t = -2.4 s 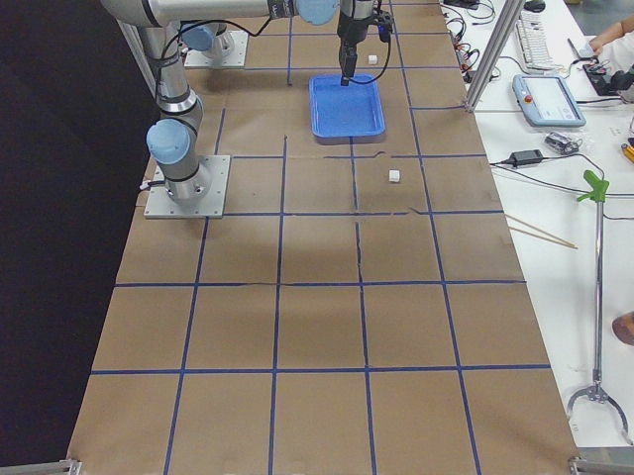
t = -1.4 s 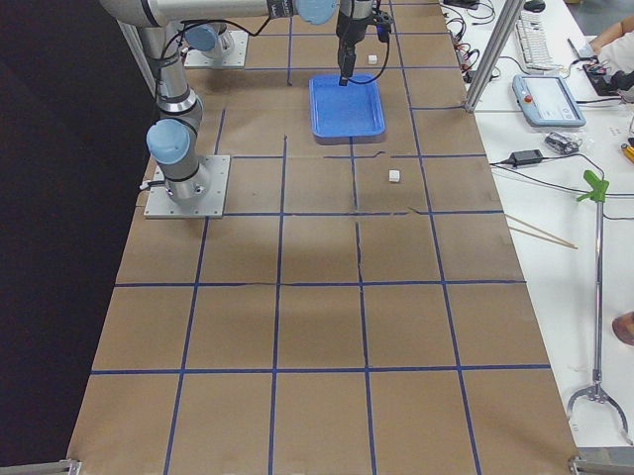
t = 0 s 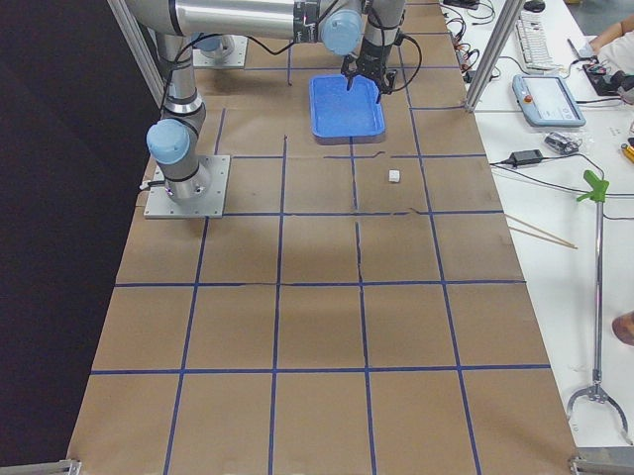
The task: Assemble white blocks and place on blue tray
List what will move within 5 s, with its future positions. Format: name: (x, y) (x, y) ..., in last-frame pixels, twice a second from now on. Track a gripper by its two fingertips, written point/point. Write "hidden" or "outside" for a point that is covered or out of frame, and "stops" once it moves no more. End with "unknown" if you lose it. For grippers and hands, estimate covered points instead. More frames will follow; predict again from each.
white block: hidden hidden hidden (372, 62) (371, 71) (353, 86) (338, 98) stops
robot's left gripper: (375, 44)/(376, 56) (372, 53)/(373, 63) (371, 58)/(371, 63) (376, 57)/(373, 61) (374, 70)/(367, 73) (353, 92)/(345, 92) (342, 99)/(334, 99) (343, 101)/(334, 101) (348, 100)/(332, 100) (354, 79)/(331, 82) (341, 32)/(319, 37)
robot's right gripper: (350, 91)/(377, 103) (373, 119)/(403, 124) (394, 141)/(424, 144) (392, 154)/(420, 157) (387, 163)/(412, 165) (381, 167)/(406, 169) (379, 170)/(404, 172) (379, 173)/(402, 174) (383, 174)/(399, 175) (385, 175)/(398, 176) (388, 176)/(398, 176)

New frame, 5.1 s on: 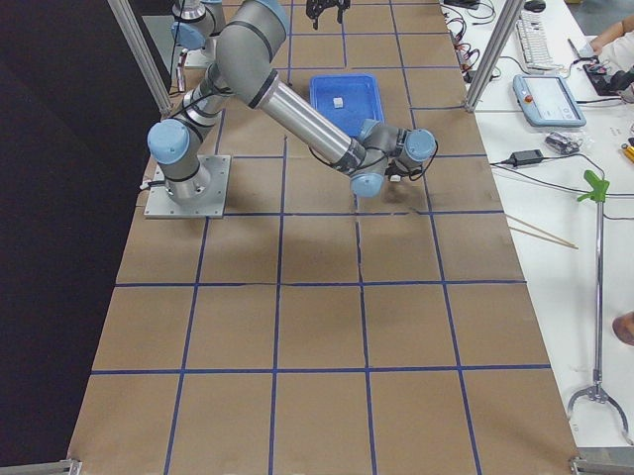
white block: (394, 176) (398, 157) (395, 137) (372, 115) (356, 106) (345, 107) (340, 108) stops
robot's left gripper: (339, 23)/(318, 29) outside/(323, 6) outside stops
robot's right gripper: (390, 175)/(399, 176) (400, 166)/(410, 166) (388, 134)/(398, 134) (364, 112)/(374, 112) (348, 104)/(358, 104) (340, 108)/(348, 108) (336, 108)/(345, 108) stops

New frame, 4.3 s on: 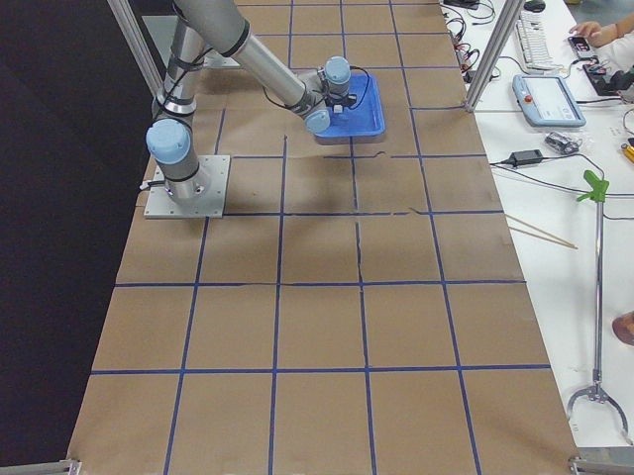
robot's right gripper: (333, 108)/(341, 108) (333, 108)/(341, 108) (333, 108)/(342, 108) (331, 108)/(343, 108) (327, 105)/(349, 106) (330, 100)/(353, 102) (335, 91)/(358, 99) (345, 83)/(361, 101) (348, 76)/(354, 97) (342, 59)/(341, 79) (341, 60)/(339, 80)

